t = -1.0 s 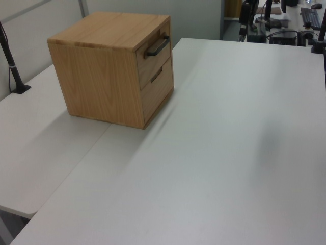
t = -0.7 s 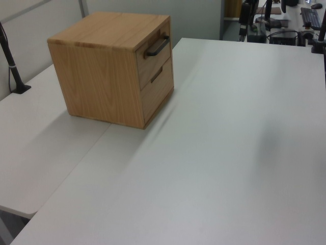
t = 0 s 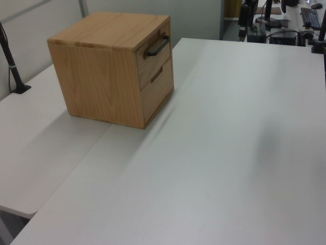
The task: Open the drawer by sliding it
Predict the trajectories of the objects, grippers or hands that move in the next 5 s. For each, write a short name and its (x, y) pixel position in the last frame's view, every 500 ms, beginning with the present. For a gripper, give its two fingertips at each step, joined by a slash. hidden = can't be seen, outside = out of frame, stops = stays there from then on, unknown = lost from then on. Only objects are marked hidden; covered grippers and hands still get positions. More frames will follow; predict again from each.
wooden drawer with black handle: (129, 53) (129, 53) (129, 53) (129, 53) (129, 53) (136, 54) (153, 55) (179, 58) (187, 58) stops
gripper: (248, 26)/(242, 36) (231, 27)/(221, 35) (198, 37)/(178, 25) (175, 42)/(165, 32) (169, 48)/(161, 40) (166, 48)/(163, 45) (198, 50)/(194, 49) (223, 51)/(219, 51) (232, 51)/(228, 51) (252, 21)/(230, 20) (253, 24)/(241, 32)

